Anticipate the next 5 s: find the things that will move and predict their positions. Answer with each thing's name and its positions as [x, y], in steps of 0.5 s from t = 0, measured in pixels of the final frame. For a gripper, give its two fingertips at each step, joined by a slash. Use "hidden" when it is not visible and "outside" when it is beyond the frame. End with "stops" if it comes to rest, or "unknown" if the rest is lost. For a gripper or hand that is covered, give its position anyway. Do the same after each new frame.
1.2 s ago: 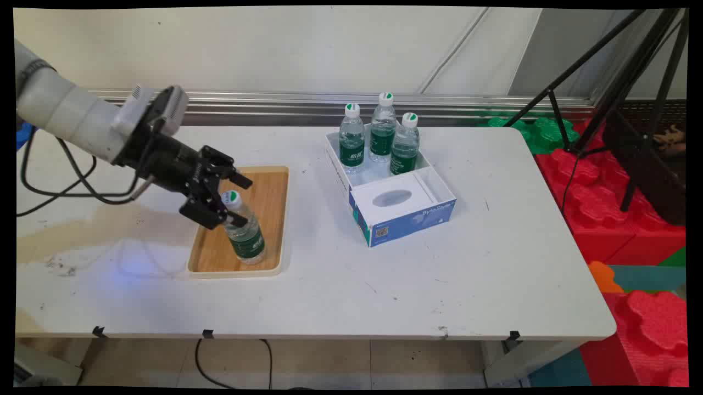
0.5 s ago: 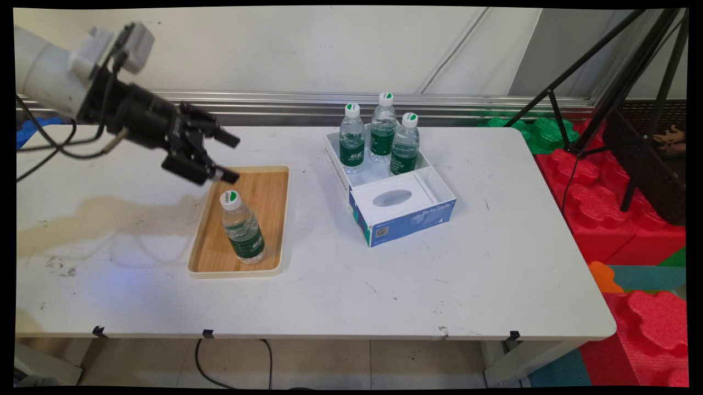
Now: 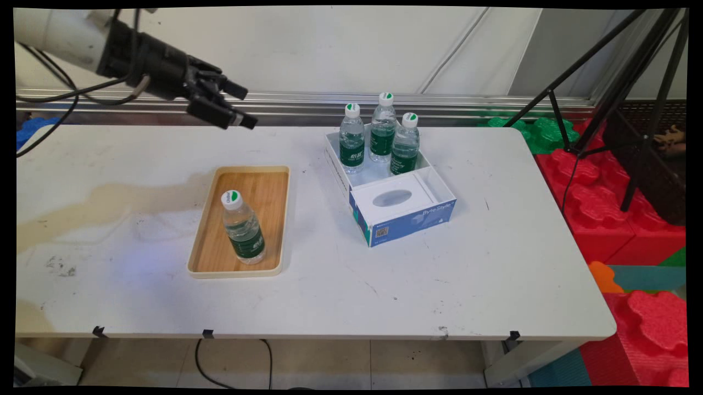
water bottle with green label: [351, 140] [351, 140] [351, 140] [351, 140] [351, 140] [351, 138] [350, 134] [349, 131] [343, 119] [321, 111] [287, 117]
black robot gripper: [245, 94]/[255, 123] [272, 87]/[286, 112] [303, 99]/[319, 123] [323, 113]/[339, 136] [335, 118]/[352, 141] [344, 121]/[361, 143] [348, 122]/[364, 140] [347, 119]/[363, 136] [340, 108]/[356, 125] [321, 101]/[334, 120] [288, 103]/[299, 127]

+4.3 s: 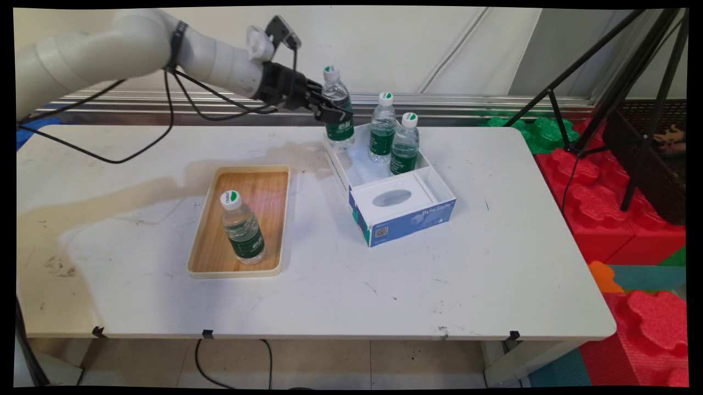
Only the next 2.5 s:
water bottle with green label: [337, 109] [303, 115] [269, 120] [243, 128] [248, 145] [253, 162]
black robot gripper: [336, 100]/[350, 117] [303, 102]/[315, 124] [270, 104]/[280, 131] [245, 109]/[252, 139] [249, 127]/[256, 156] [254, 145]/[260, 172]

